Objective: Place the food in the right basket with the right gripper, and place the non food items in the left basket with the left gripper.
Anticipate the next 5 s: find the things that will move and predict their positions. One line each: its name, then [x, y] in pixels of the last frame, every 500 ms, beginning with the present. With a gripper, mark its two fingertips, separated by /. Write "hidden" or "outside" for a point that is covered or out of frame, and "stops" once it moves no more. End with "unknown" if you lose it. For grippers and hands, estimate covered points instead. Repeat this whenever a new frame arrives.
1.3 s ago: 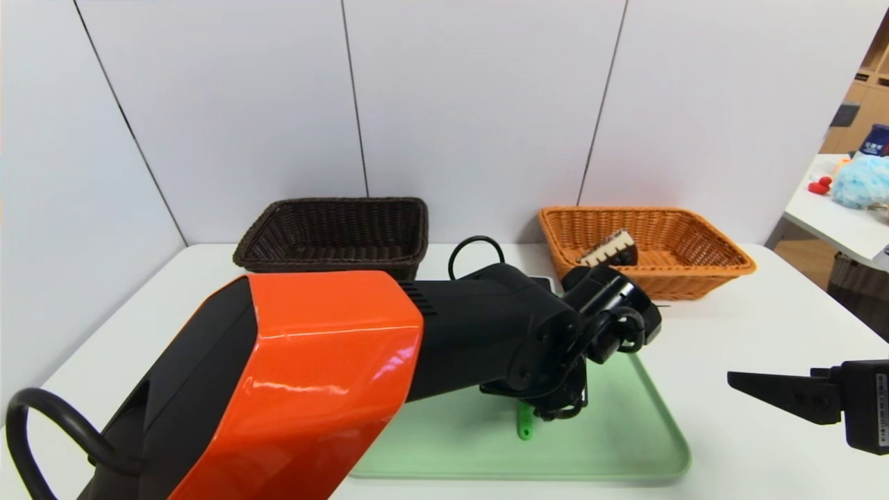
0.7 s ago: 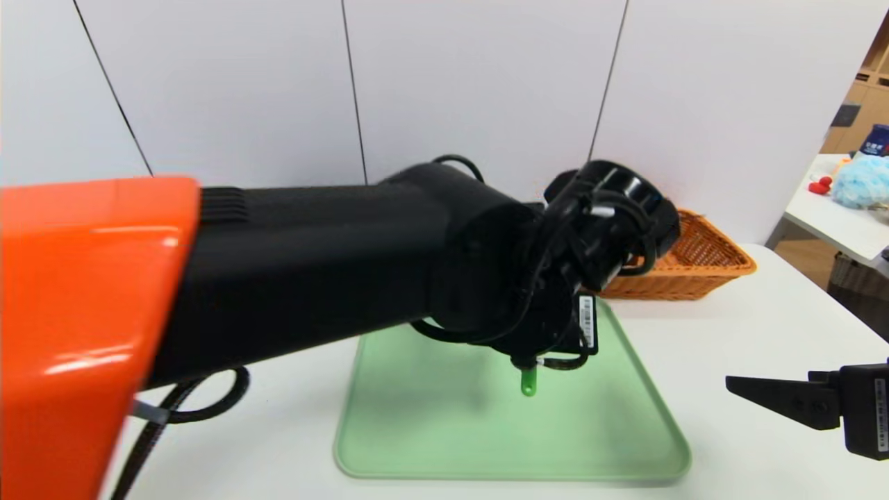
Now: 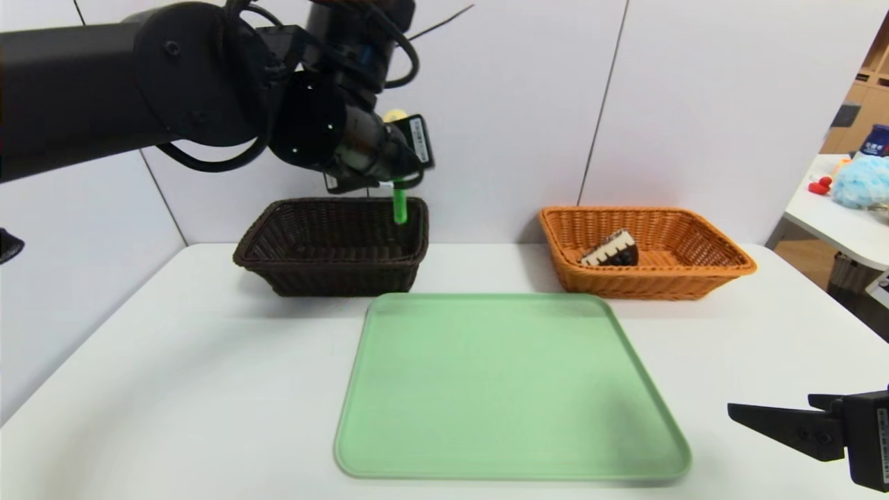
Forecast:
cream pasta spoon with green handle: [397, 164] [362, 161] [346, 176] [344, 219] [344, 235] stops
robot's left gripper: [396, 166]/[401, 164] [358, 164]/[363, 163] [344, 176]/[348, 175] [332, 200]/[346, 197] [315, 199]/[356, 191] [269, 157]/[334, 160] [159, 171]/[253, 168] outside/[71, 184] outside stops
robot's right gripper: [746, 426]/[826, 414] [745, 428]/[825, 415] [743, 429]/[823, 415] [743, 430]/[823, 417] [745, 423]/[825, 409] [767, 345]/[864, 338] [822, 265]/outside outside outside outside outside

